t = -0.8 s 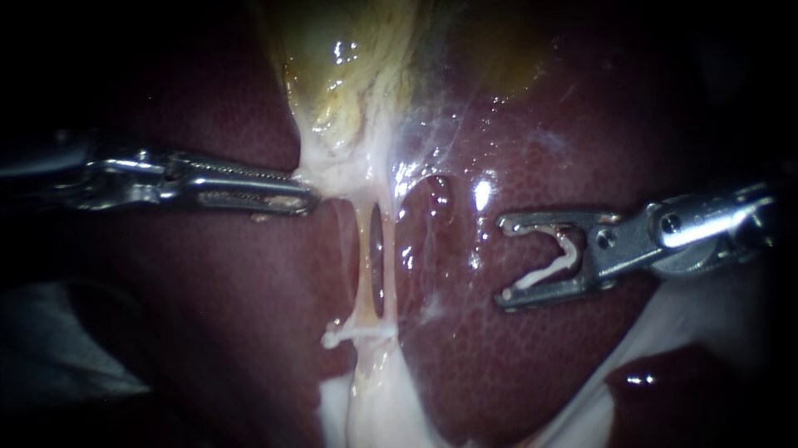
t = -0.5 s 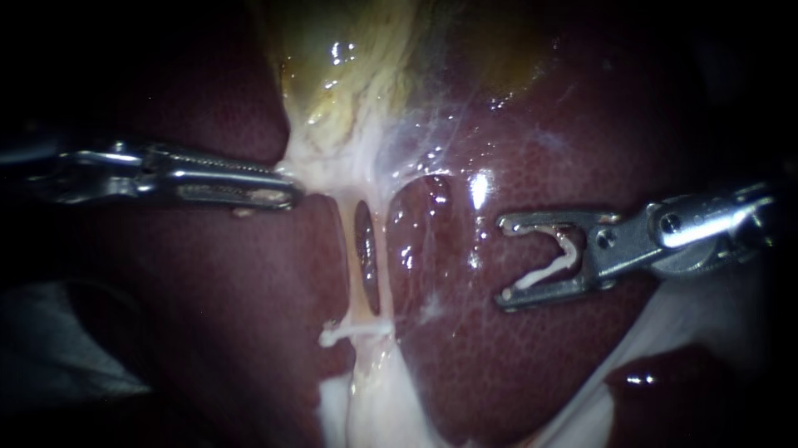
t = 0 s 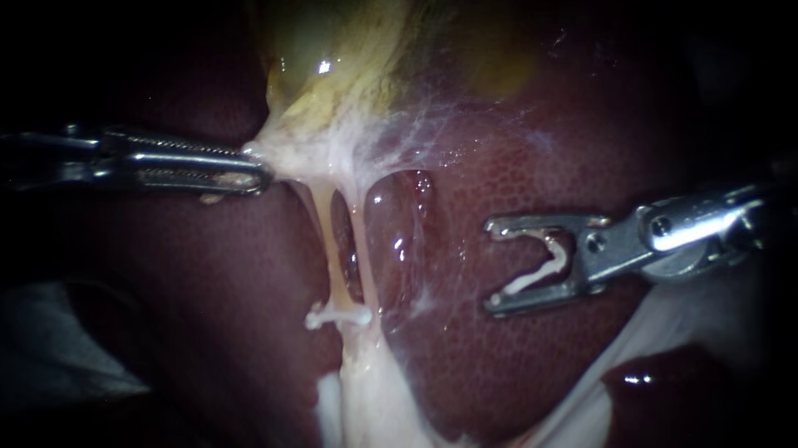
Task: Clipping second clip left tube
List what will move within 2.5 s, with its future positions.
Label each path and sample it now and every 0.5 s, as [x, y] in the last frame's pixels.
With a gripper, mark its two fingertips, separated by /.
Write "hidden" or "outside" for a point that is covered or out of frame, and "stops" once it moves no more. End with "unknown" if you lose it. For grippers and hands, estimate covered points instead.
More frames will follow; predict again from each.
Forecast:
white surgical clip: [540, 261] [459, 286] [398, 306] [385, 300] [358, 318] [330, 336]
white surgical clip: [338, 317] [339, 317] [340, 317] [342, 317] [330, 331] [319, 345]
right gripper: [486, 227]/[486, 307] [405, 254]/[397, 336] [353, 280]/[348, 348] [350, 271]/[340, 339] [311, 296]/[311, 360] [272, 321]/[282, 381]

